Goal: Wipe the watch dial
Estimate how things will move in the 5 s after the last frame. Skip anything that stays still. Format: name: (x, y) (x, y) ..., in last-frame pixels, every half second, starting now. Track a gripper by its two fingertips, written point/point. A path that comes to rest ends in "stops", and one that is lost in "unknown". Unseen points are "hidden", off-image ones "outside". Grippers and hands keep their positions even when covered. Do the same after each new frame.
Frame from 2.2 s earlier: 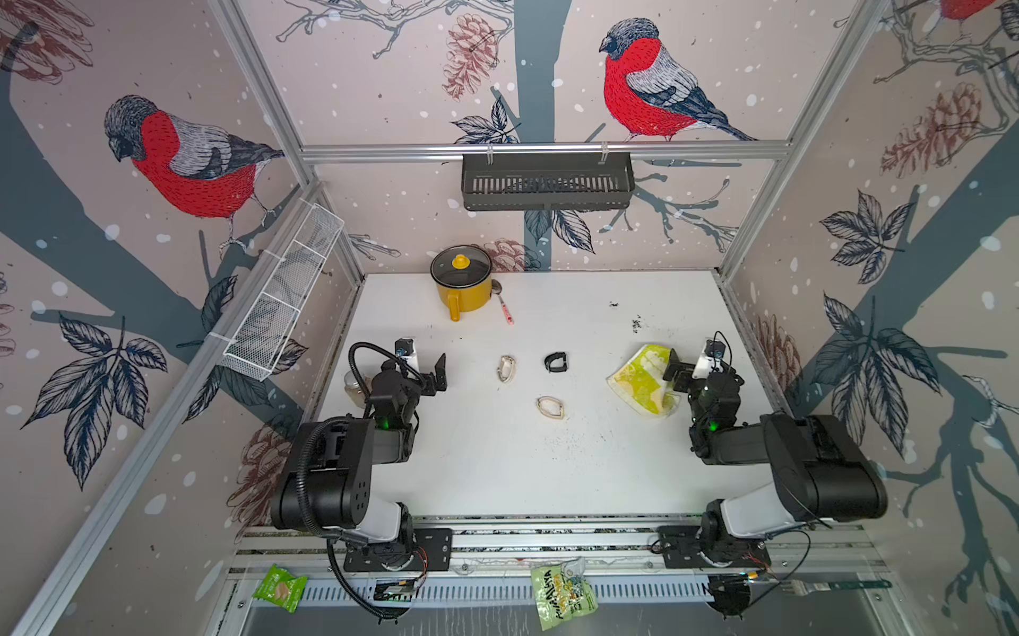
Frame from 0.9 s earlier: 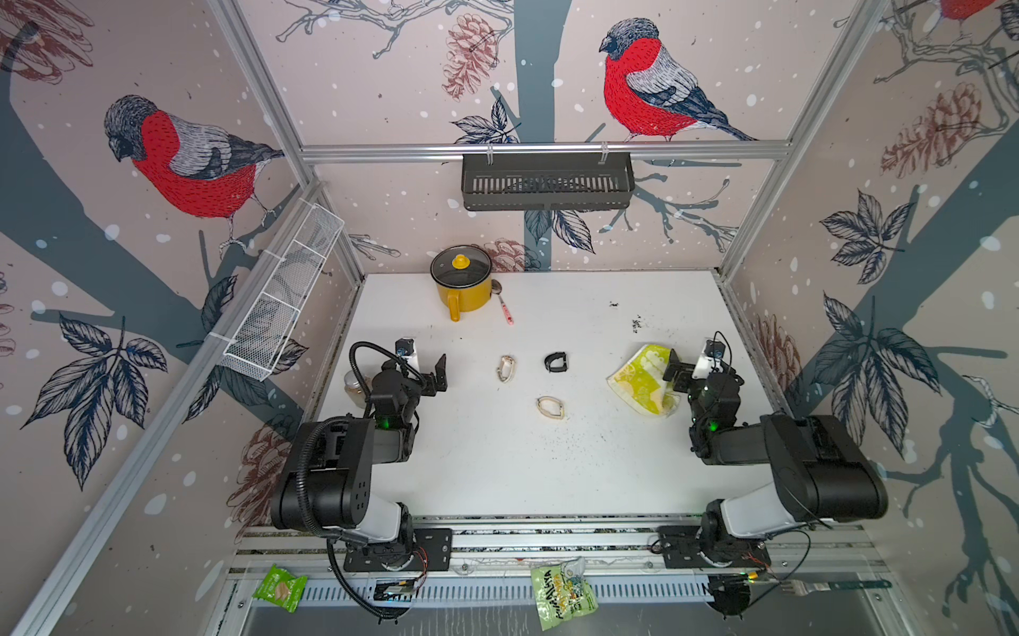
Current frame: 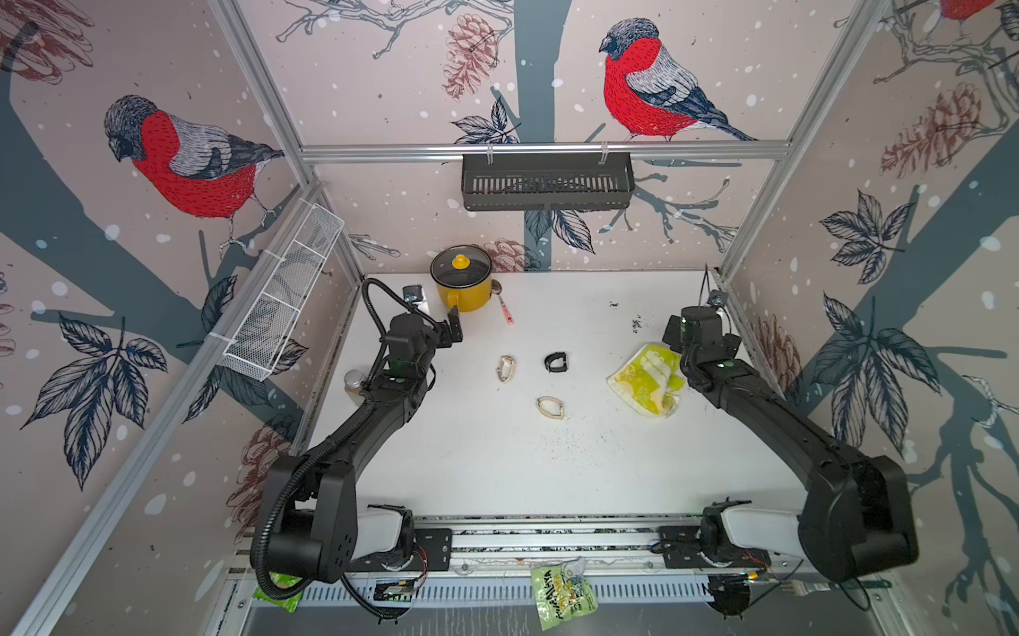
left gripper: (411, 307)/(457, 307) (516, 321)/(545, 330) (544, 333)/(563, 349) (566, 345)/(575, 367) (561, 354)/(571, 376) (557, 355)/(569, 376) (556, 356)/(569, 377) (556, 356)/(571, 376) (556, 355)/(571, 374) stops
right gripper: (669, 320)/(707, 321) (664, 345)/(688, 341) (662, 357)/(679, 344) (660, 367)/(672, 347) (658, 365)/(671, 345) (658, 365)/(672, 344) (659, 370)/(674, 349) stops

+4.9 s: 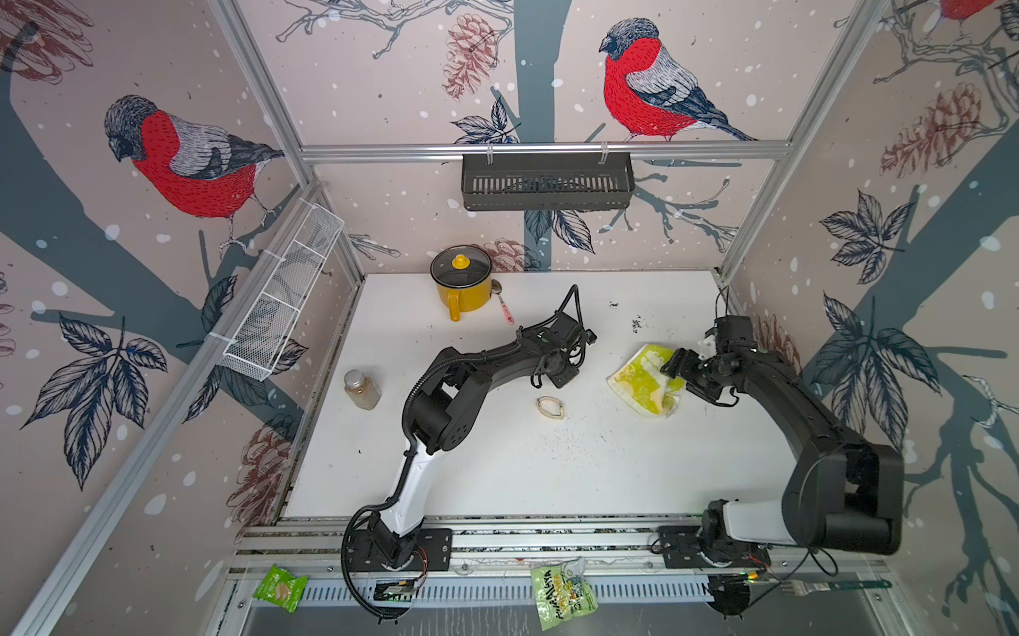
black watch: hidden hidden hidden (561, 370) (567, 367) (569, 365) (568, 370) (567, 382) (572, 378) (577, 373) (581, 375)
yellow and white cloth: (645, 380) (645, 380) (646, 378) (643, 368) (628, 361) (609, 373) (595, 385) (586, 405) (593, 400) (607, 385) (619, 378)
left gripper: (557, 359)/(567, 369) (553, 363)/(559, 370) (553, 367)/(559, 374) (557, 370)/(561, 377) (562, 369)/(567, 376) (565, 368)/(569, 375) (563, 374)/(568, 380) (562, 384)/(567, 390) (569, 382)/(574, 388) (576, 379)/(580, 384) (580, 380)/(584, 385)
right gripper: (662, 370)/(680, 350) (653, 375)/(670, 356) (656, 370)/(667, 357) (654, 357)/(660, 349) (637, 347)/(640, 342) (607, 357)/(610, 352) (584, 366)/(587, 361) (579, 377)/(582, 372) (590, 382)/(593, 377) (603, 374)/(606, 369) (616, 361)/(619, 356)

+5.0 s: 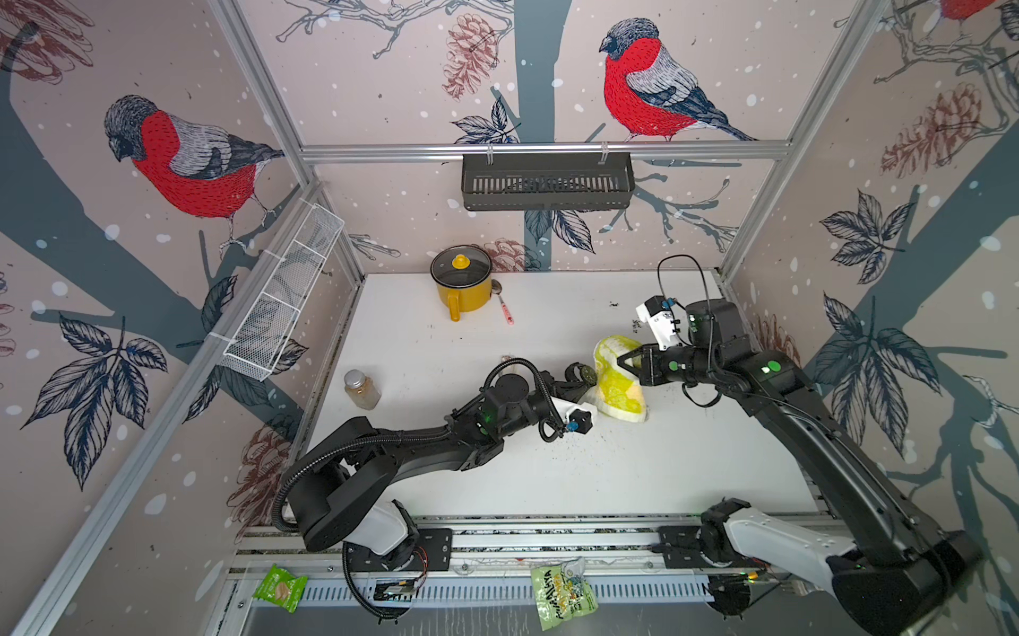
yellow and white cloth: (619, 378) (611, 385) (608, 385) (602, 391) (602, 393) (614, 378) (621, 370) (616, 379) (611, 384) (607, 380) (607, 375)
right gripper: (616, 361)/(619, 356) (605, 370)/(608, 366) (595, 371)/(599, 366) (592, 373)/(595, 369) (600, 371)/(603, 366) (614, 361)/(618, 356) (621, 355)/(624, 350) (607, 365)/(610, 361) (599, 369)/(603, 364) (595, 363)/(598, 359) (591, 366)/(594, 361)

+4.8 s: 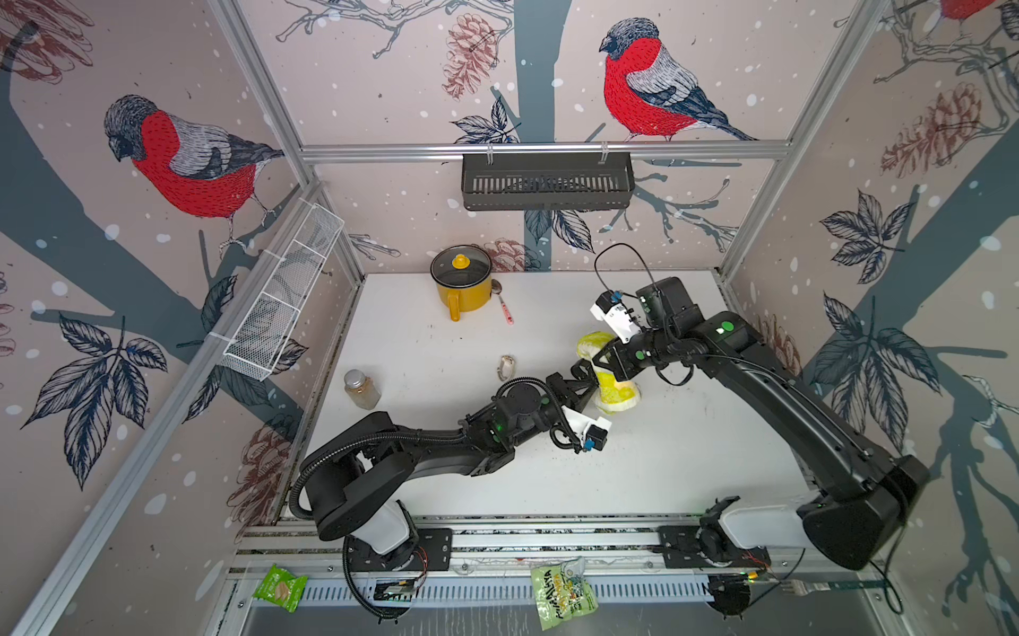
yellow and white cloth: (608, 374) (606, 378) (606, 385) (614, 387) (619, 381) (615, 379) (608, 386) (600, 391) (603, 391) (603, 393) (634, 374)
right gripper: (592, 363)/(596, 358) (589, 372)/(592, 367) (594, 376)/(597, 371) (607, 375)/(610, 370) (617, 369)/(620, 364) (610, 365)/(613, 360) (601, 371)/(604, 366) (594, 375)/(597, 370) (599, 377)/(602, 372) (599, 378)/(602, 374) (632, 359)/(635, 355)

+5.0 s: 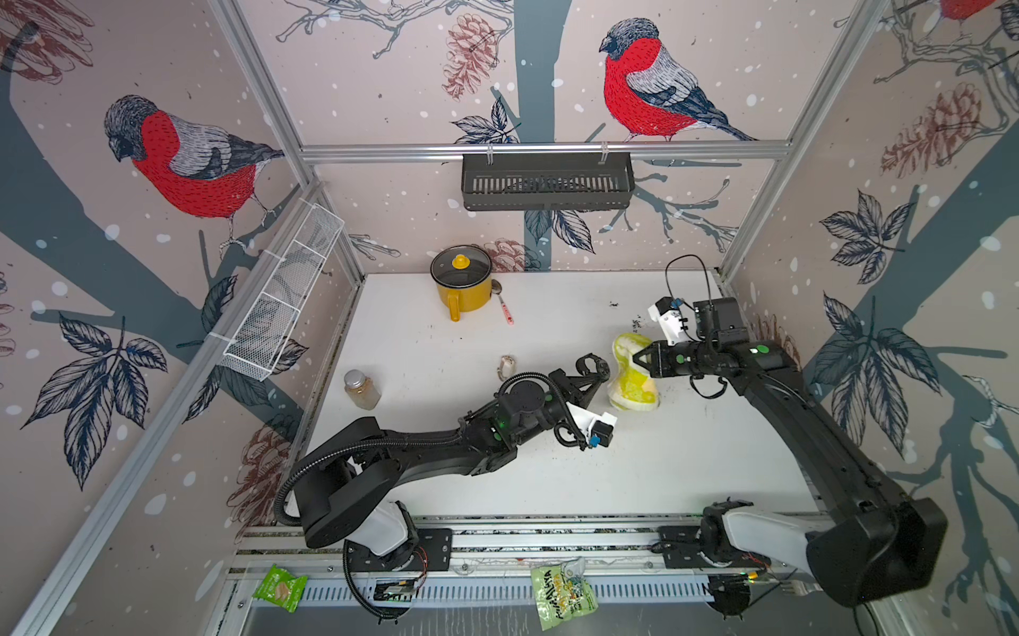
black watch: (591, 367) (580, 353) (575, 345) hidden hidden hidden hidden hidden hidden hidden (556, 334)
yellow and white cloth: (634, 374) (651, 359) (664, 363) (672, 366) (672, 367) (665, 374) (660, 376) stops
left gripper: (594, 372)/(599, 377) (580, 355)/(584, 361) (572, 347)/(576, 353) (563, 341)/(567, 347) (557, 337)/(563, 344) (556, 336)/(566, 348) (557, 336)/(575, 358) (557, 337)/(583, 364) (559, 327)/(583, 351) (560, 313)/(583, 334) (556, 302)/(576, 321)
right gripper: (632, 359)/(635, 355) (656, 340)/(659, 335) (665, 345)/(668, 340) (671, 348)/(674, 343) (670, 348)/(673, 343) (665, 353)/(668, 346) (657, 357)/(666, 343) (651, 361)/(664, 340) (650, 361)/(663, 340) (642, 359)/(655, 338) (634, 357)/(647, 336)

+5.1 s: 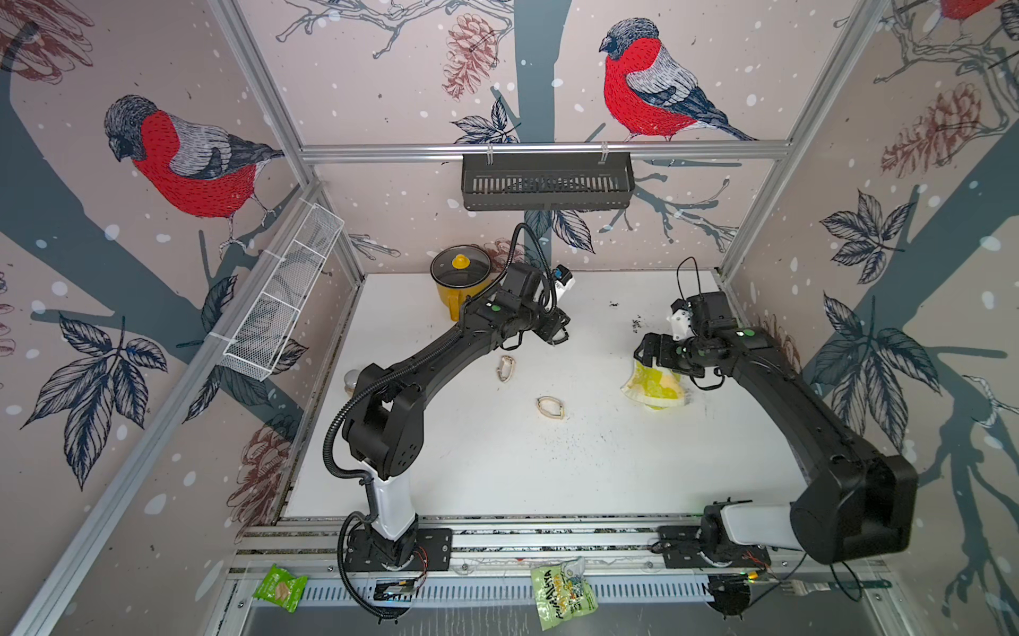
left gripper: (551, 302)/(570, 321) (538, 345)/(557, 359) (529, 347)/(540, 359) (532, 352)/(543, 365) (530, 383)/(541, 394) (548, 394)/(562, 409) (554, 405)/(568, 426) stops
right gripper: (634, 356)/(646, 335) (626, 355)/(637, 332) (619, 355)/(632, 332) (618, 351)/(631, 329) (623, 348)/(634, 326) (640, 370)/(654, 353) (650, 378)/(664, 363) stops

